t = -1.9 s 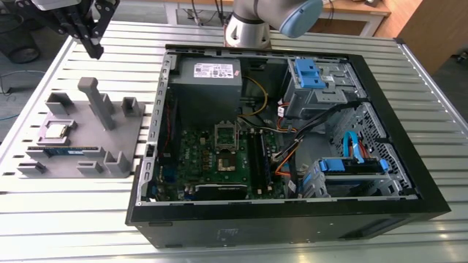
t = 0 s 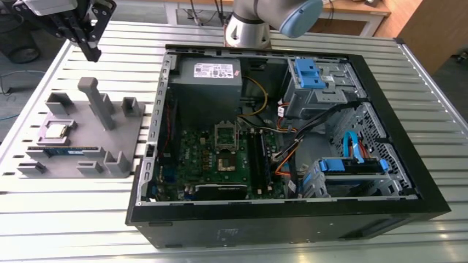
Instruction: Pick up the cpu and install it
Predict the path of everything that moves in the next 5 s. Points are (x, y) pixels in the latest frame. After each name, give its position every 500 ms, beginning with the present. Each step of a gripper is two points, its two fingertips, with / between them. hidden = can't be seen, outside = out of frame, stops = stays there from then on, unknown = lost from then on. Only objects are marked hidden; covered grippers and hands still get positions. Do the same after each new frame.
gripper: (96, 65)/(96, 65) (95, 66)/(95, 66) (94, 66)/(94, 66) (94, 66)/(94, 66) (93, 67)/(93, 67) (92, 67)/(92, 67) (90, 68)/(90, 68) (88, 69)/(88, 69) (87, 70)/(86, 70) (84, 71)/(84, 71) (83, 72)/(82, 72)

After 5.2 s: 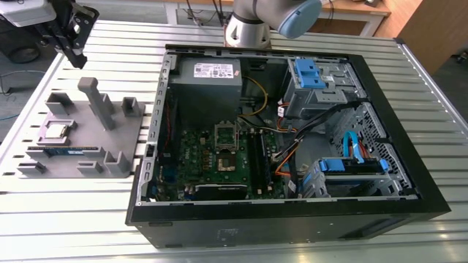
gripper: (82, 72)/(82, 72) (82, 72)/(82, 72) (81, 72)/(81, 72) (80, 73)/(80, 73) (80, 73)/(80, 73) (80, 73)/(80, 73) (79, 73)/(79, 73) (75, 74)/(75, 74) (70, 75)/(69, 75) (66, 76)/(66, 76) (63, 77)/(62, 77)

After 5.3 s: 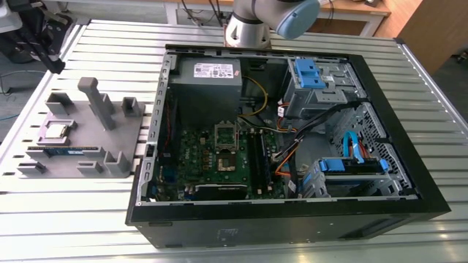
gripper: (61, 78)/(60, 78) (57, 79)/(57, 79) (53, 80)/(53, 80) (50, 81)/(50, 81) (47, 83)/(46, 83) (43, 85)/(43, 85) (41, 88)/(41, 88) (38, 90)/(38, 90) (37, 91)/(37, 91) stops

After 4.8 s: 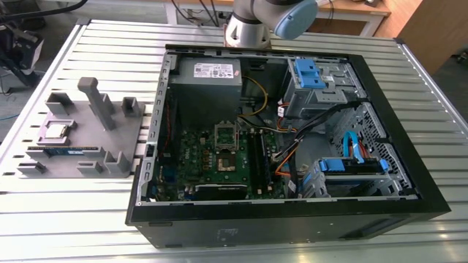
gripper: (36, 91)/(36, 91) (32, 92)/(32, 92) (32, 92)/(31, 92) (32, 92)/(31, 92) (32, 94)/(32, 94) (33, 95)/(32, 95) (33, 96)/(32, 96) (32, 97)/(32, 97) (32, 98)/(31, 98) stops

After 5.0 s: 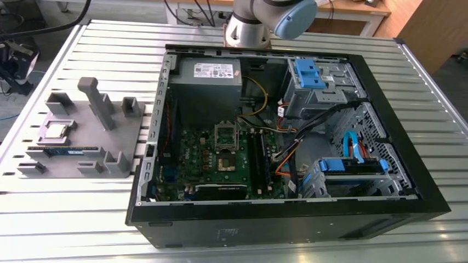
gripper: (30, 100)/(30, 100) (31, 102)/(30, 102) (32, 104)/(31, 104) (32, 104)/(31, 104) (33, 105)/(33, 105) (35, 108)/(35, 108) (38, 111)/(38, 111) (39, 112)/(39, 112) (41, 115)/(41, 115) (44, 118)/(44, 118) (46, 120)/(46, 120)

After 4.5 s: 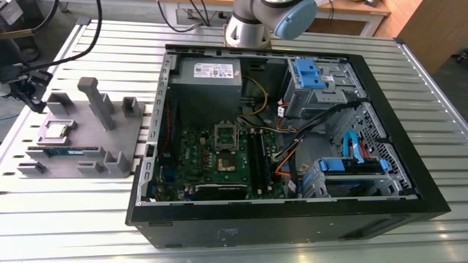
gripper: (44, 118)/(44, 118) (46, 120)/(46, 120) (47, 122)/(47, 122) (49, 125)/(49, 125) (50, 126)/(50, 126) (51, 128)/(51, 128) (52, 128)/(52, 128) (52, 129)/(52, 129) stops

